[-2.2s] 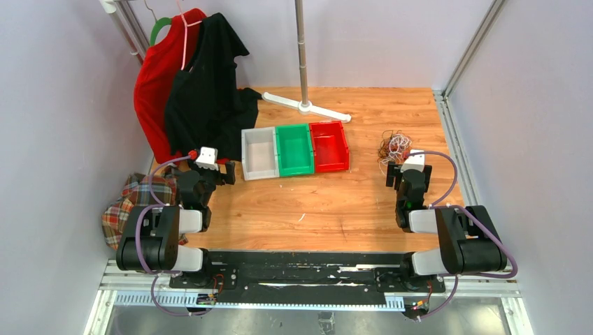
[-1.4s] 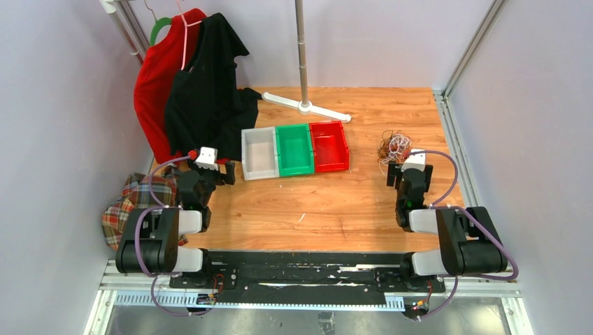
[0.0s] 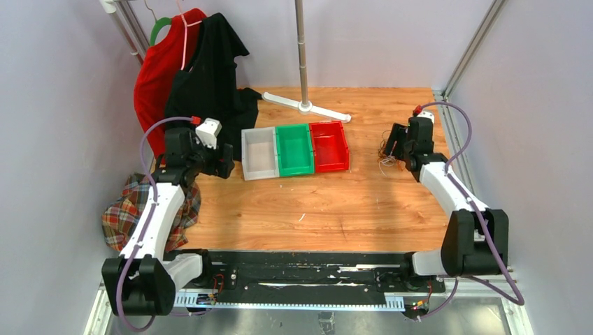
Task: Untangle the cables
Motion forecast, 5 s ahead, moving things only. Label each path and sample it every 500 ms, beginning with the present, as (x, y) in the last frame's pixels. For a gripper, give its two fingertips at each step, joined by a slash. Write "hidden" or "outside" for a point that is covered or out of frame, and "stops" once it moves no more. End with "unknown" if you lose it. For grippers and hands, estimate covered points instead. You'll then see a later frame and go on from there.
red plastic bin: (329, 146) (329, 146) (330, 146) (331, 149) (335, 164) (334, 160) (333, 153) stops
white cable: (393, 154) (393, 154) (392, 154) (392, 154) (391, 157) (383, 170) (352, 195) (308, 211) (301, 210) stops
black cable: (391, 149) (391, 149) (390, 150) (390, 150) (390, 153) (382, 165) (351, 190) (304, 205) (296, 206) stops
orange cable: (394, 154) (394, 154) (393, 154) (392, 154) (394, 158) (385, 168) (352, 192) (308, 210) (302, 211) stops
orange cable: (394, 154) (394, 154) (393, 154) (392, 154) (394, 158) (385, 168) (352, 192) (308, 210) (302, 211) stops
robot's left gripper: (210, 157)/(234, 164) (230, 159)/(248, 164) (240, 157)/(252, 160) (247, 156)/(253, 157) (252, 155)/(256, 156) (246, 159)/(250, 159) (248, 157)/(251, 157) (245, 161)/(261, 159) (244, 167)/(264, 174) (270, 184)/(283, 194) (284, 192)/(291, 199)
robot's right gripper: (388, 146)/(408, 152) (386, 151)/(404, 156) (385, 154)/(396, 157) (385, 161)/(394, 163) (387, 136)/(406, 142) (386, 167)/(389, 168) (353, 204)/(355, 204) (303, 210)/(308, 208) (302, 200)/(316, 196) (303, 204)/(311, 202) (309, 213)/(314, 212)

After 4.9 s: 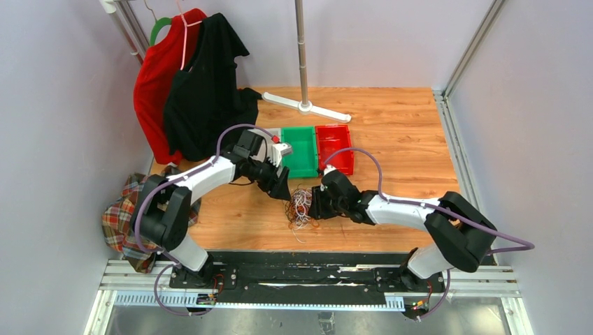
white cable: (301, 208) (302, 208) (300, 207) (293, 207) (287, 207) (283, 205) (285, 208) (287, 211) (282, 214) (278, 211) (275, 203)
black cable: (296, 206) (297, 206) (296, 205) (289, 202) (282, 200) (277, 200) (277, 203) (280, 200) (276, 189) (274, 176) (274, 169)
orange cable: (300, 210) (300, 210) (297, 208) (289, 205) (282, 201) (278, 202) (279, 206) (281, 209) (276, 211) (272, 204) (271, 195)
orange cable: (300, 210) (300, 210) (297, 208) (289, 205) (282, 201) (278, 202) (279, 206) (281, 209) (276, 211) (272, 204) (271, 195)
robot's left gripper: (282, 190)/(291, 198) (288, 198)/(290, 201) (288, 194)/(288, 194) (285, 186)/(285, 186) (282, 181)/(282, 181) (280, 182)/(280, 182) (281, 179)/(281, 179) (281, 174)/(281, 174) (277, 152)/(277, 152) (263, 122)/(263, 122) (269, 134)/(269, 134)
robot's right gripper: (309, 213)/(315, 212) (310, 214)/(315, 213) (310, 212)/(318, 210) (297, 197)/(313, 187) (285, 186)/(299, 177) (273, 183)/(287, 173) (269, 185)/(283, 175) (270, 189)/(284, 180) (281, 197)/(295, 189) (293, 199)/(307, 191) (268, 191)/(281, 176)

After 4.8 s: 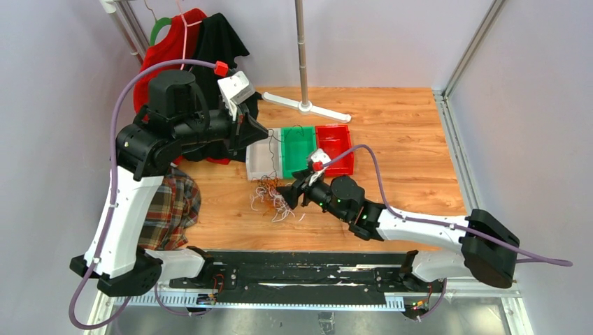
white cable: (275, 202) (276, 205) (280, 213) (289, 223) (298, 232) (304, 233) (305, 233) (305, 232) (305, 232) (305, 231) (305, 223)
black cable: (274, 169) (274, 169) (275, 168) (267, 154) (255, 140) (256, 173) (256, 223) (257, 227) (257, 226) stops
orange cable: (271, 193) (271, 197) (273, 208) (285, 217) (296, 226) (301, 229) (302, 229) (302, 228) (303, 228) (303, 227) (298, 219)
orange cable: (271, 193) (271, 197) (273, 208) (285, 217) (296, 226) (301, 229) (302, 229) (302, 228) (303, 228) (303, 227) (298, 219)
robot's left gripper: (269, 133)/(269, 133) (269, 135)/(269, 135) (263, 130)/(263, 130) (243, 105)/(243, 105) (184, 47)/(184, 47) (198, 102)/(198, 102) (231, 172)/(246, 186) (273, 193)/(282, 214) (308, 199)/(311, 219) (313, 212)/(314, 214) (302, 207)/(302, 207)
robot's right gripper: (276, 188)/(290, 175) (261, 187)/(271, 175) (259, 186)/(262, 183) (282, 201)/(285, 199) (291, 205)/(296, 201) (299, 205)/(304, 200) (293, 210)/(303, 200) (313, 215)/(322, 208) (326, 220)/(334, 217) (320, 217)/(328, 214) (313, 217)/(325, 212)

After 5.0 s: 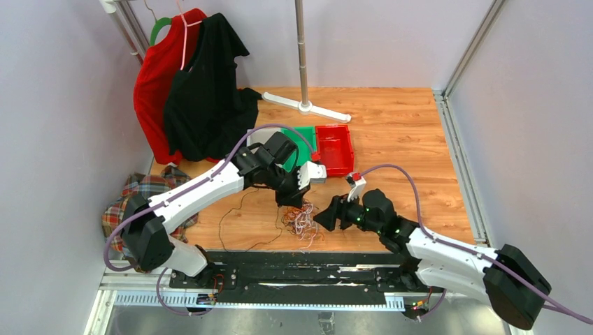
white cable: (305, 223) (304, 225) (309, 215) (287, 206) (282, 214) (277, 215) (285, 213) (287, 211) (287, 210) (281, 207) (276, 209)
orange cable: (298, 219) (297, 218) (302, 207) (278, 199) (275, 206) (271, 207) (279, 205) (302, 200) (322, 196) (378, 184) (416, 154)
orange cable: (298, 219) (297, 218) (299, 207) (276, 198) (273, 204) (270, 205) (276, 204) (281, 205) (286, 208) (288, 212) (288, 215)
robot's left gripper: (302, 207)/(302, 207) (303, 203)/(303, 203) (291, 195)/(291, 195) (269, 178)/(269, 178) (272, 186)/(272, 186) (273, 188)/(273, 188) (268, 186)/(268, 186) (245, 176)/(245, 176) (237, 193)/(237, 193) (222, 194)/(222, 194) (223, 195)/(224, 200)
robot's right gripper: (314, 217)/(326, 212) (293, 211)/(306, 204) (308, 208)/(312, 206) (331, 216)/(335, 215) (311, 204)/(325, 196) (278, 206)/(289, 197) (293, 201)/(293, 201) (344, 190)/(345, 190) (365, 181)/(365, 181) (413, 160)/(413, 160) (429, 134)/(430, 134)

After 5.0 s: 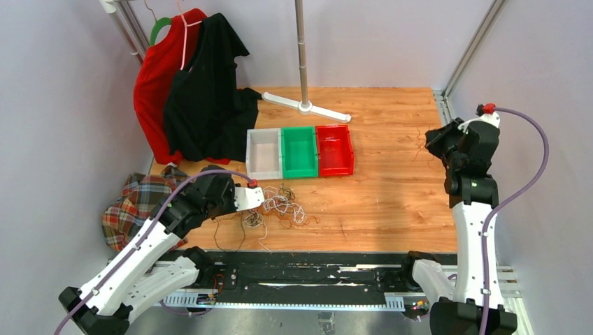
orange cable: (417, 153) (359, 117) (310, 104) (302, 104) (294, 104) (292, 119) (297, 144) (298, 158) stops
robot's left gripper: (224, 194)/(226, 200) (238, 186)/(245, 204) (239, 183)/(249, 204) (236, 186)/(246, 207) stops
robot's right gripper: (428, 132)/(429, 133) (383, 83)/(384, 84) (316, 82)/(317, 82) (301, 89)/(302, 89) (300, 72)/(300, 72) (299, 76)/(300, 76) (303, 105)/(304, 105) (295, 141)/(295, 140) (302, 134)/(302, 133) (297, 143)/(298, 143) (290, 139)/(301, 131)

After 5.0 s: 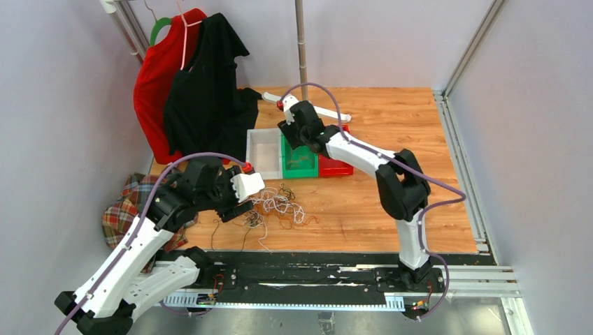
robot's left gripper: (237, 187)/(245, 207) (237, 187)/(245, 208) (237, 188)/(245, 208) (232, 189)/(240, 205) (227, 188)/(236, 198) (227, 194)/(236, 202) (234, 201)/(234, 201) (229, 191)/(235, 201) (230, 195)/(230, 206) (234, 201)/(233, 202) (238, 205)/(238, 205)
robot's right gripper: (289, 139)/(301, 131) (290, 151)/(301, 140) (290, 158)/(292, 155) (305, 152)/(315, 145) (300, 184)/(311, 174) (299, 184)/(308, 176) (300, 182)/(305, 177) (290, 186)/(302, 175) (290, 188)/(303, 177) (293, 189)/(303, 181) (294, 190)/(303, 183)

